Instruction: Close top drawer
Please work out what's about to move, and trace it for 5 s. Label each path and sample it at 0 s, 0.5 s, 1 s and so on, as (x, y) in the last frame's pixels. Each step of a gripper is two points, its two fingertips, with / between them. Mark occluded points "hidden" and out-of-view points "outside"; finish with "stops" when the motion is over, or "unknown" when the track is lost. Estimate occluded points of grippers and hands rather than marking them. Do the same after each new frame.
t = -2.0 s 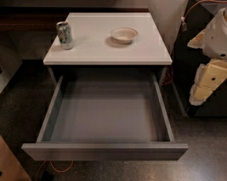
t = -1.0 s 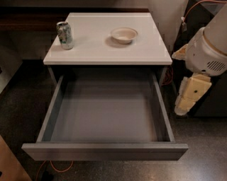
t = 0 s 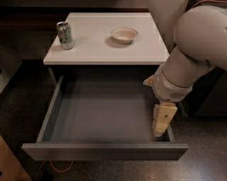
robot gripper with yellow fingers: (144, 83)/(157, 134) (139, 90)/(155, 141) (135, 97)/(152, 147) (132, 107)/(142, 142) (128, 122)/(129, 136) (120, 132)/(122, 145) (113, 142)/(114, 154) (109, 149)/(111, 159) (107, 153)/(109, 162) (106, 154)/(108, 162) (108, 150)/(109, 158)

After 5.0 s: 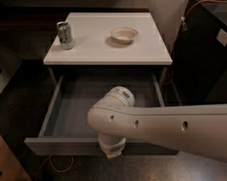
grey top drawer: (106, 110) (106, 106) (106, 104) (106, 104) (106, 102) (107, 101) (107, 99) (107, 97) (107, 94) (107, 91) (107, 89)
robot gripper with yellow fingers: (108, 150)/(109, 158) (110, 145)/(112, 153) (112, 143)/(113, 150) (112, 141)/(113, 148) (112, 136)/(114, 143) (113, 133)/(114, 140) (114, 130)/(115, 136) (113, 125)/(115, 132) (113, 121)/(115, 128) (114, 117)/(115, 123) (115, 113)/(116, 119)

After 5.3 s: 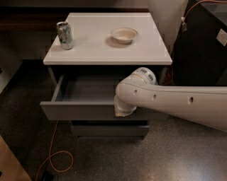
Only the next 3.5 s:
grey top drawer: (107, 87) (107, 84) (107, 81) (107, 78) (107, 75) (107, 73) (107, 72) (107, 71)
robot gripper with yellow fingers: (116, 110)/(117, 116) (117, 105)/(118, 111) (119, 101)/(120, 106) (120, 96)/(121, 102) (121, 92)/(122, 98) (122, 90)/(123, 95) (123, 87)/(123, 93) (123, 86)/(124, 92)

